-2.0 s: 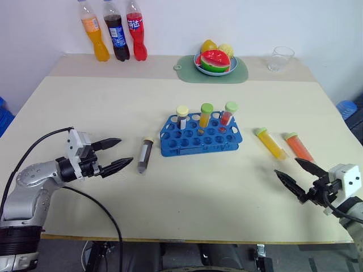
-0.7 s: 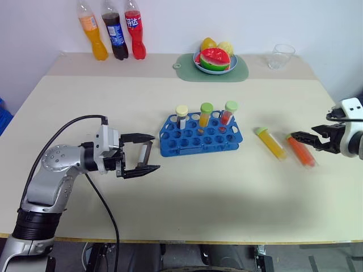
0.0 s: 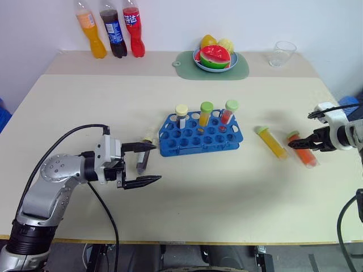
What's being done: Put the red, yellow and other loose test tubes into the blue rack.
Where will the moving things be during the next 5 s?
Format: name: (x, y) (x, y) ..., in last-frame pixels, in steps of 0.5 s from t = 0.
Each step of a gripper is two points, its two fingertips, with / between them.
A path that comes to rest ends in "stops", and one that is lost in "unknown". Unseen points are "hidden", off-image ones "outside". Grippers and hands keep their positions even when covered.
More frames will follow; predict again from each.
red test tube with green cap: (303, 150) (304, 147) (279, 121) (239, 120) (235, 121) (230, 123) (234, 128) (235, 133) stops
yellow test tube with green cap: (272, 144) (272, 144) (272, 144) hidden (272, 144) (272, 144) (272, 144) hidden (272, 144) (273, 143) (263, 140)
left gripper: (157, 147)/(162, 177) (156, 147)/(162, 177) (153, 135)/(162, 162) (159, 128)/(168, 153) (158, 130)/(166, 155) (158, 129)/(167, 155) (158, 128)/(167, 153) (160, 129)/(169, 154) (164, 131)/(173, 157) (163, 134)/(173, 160) (162, 134)/(172, 160)
right gripper: (287, 145)/(301, 139) (292, 146)/(302, 139) (269, 119)/(281, 113) (231, 116)/(245, 111) (227, 117)/(240, 113) (221, 120)/(235, 116) (224, 125)/(238, 119) (229, 128)/(246, 116) (258, 131)/(271, 123) (266, 138)/(278, 131) (256, 141)/(266, 134)

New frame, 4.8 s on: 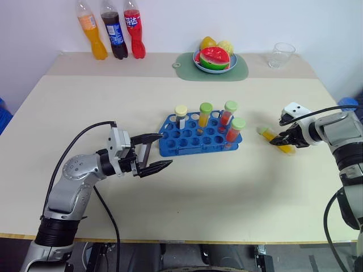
yellow test tube with green cap: (276, 141) (244, 137) (216, 128) (206, 123) (205, 126) (207, 130) (209, 134) stops
left gripper: (163, 135)/(173, 161) (162, 134)/(171, 159) (158, 132)/(167, 156) (155, 132)/(165, 155) (152, 132)/(164, 154) (149, 127)/(162, 146) (145, 123)/(161, 138) (143, 126)/(157, 135) (150, 137)/(156, 142) (151, 133)/(162, 141) (153, 137)/(159, 141)
right gripper: (269, 142)/(278, 135) (236, 139)/(247, 132) (208, 129)/(221, 123) (199, 123)/(212, 118) (197, 128)/(210, 122) (203, 143)/(216, 131) (210, 158)/(223, 141) (222, 169)/(232, 149) (226, 174)/(232, 150) (225, 177)/(229, 152) (224, 180)/(229, 154)

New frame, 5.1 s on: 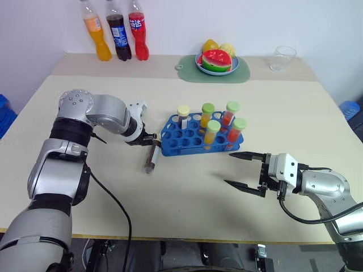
dark test tube with cream cap: (153, 156) (153, 156) (153, 156) (153, 156) (140, 155) (143, 154) (143, 153) (161, 130) (178, 115) (187, 121) (192, 124)
left gripper: (153, 138)/(158, 141) (147, 144)/(151, 146) (153, 143)/(159, 147) (159, 142)/(166, 148) (146, 149)/(154, 158) (143, 145)/(151, 153) (141, 147)/(150, 151) (162, 123)/(169, 131) (181, 108)/(186, 118) (190, 114)/(195, 124) (194, 118)/(199, 128)
right gripper: (223, 180)/(229, 154) (223, 175)/(228, 150) (226, 179)/(231, 153) (230, 182)/(234, 156) (231, 182)/(235, 156) (231, 181)/(235, 156) (232, 180)/(236, 155) (231, 174)/(241, 152) (231, 170)/(244, 151) (231, 173)/(245, 154) (231, 174)/(245, 156)

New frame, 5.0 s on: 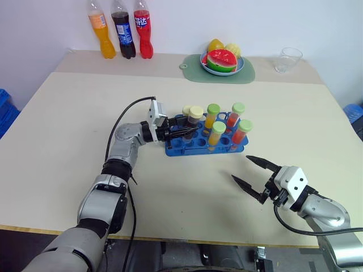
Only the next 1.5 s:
dark test tube with cream cap: (192, 124) (190, 129) (188, 133) (187, 135)
left gripper: (195, 118)/(199, 128) (190, 116)/(198, 130) (186, 113)/(196, 132) (174, 114)/(188, 135)
right gripper: (231, 175)/(245, 156) (232, 173)/(246, 155) (232, 172)/(248, 154) (237, 167)/(254, 152)

